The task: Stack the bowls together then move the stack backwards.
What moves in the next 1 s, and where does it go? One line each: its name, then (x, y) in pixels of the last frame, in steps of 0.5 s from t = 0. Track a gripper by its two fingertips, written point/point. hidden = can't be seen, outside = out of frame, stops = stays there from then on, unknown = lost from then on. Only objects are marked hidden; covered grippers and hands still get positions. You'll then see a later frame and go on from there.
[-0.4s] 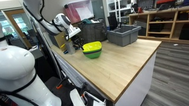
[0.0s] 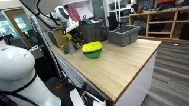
gripper: (84, 44)/(81, 45) (84, 35)/(77, 39) (84, 31)/(76, 34)

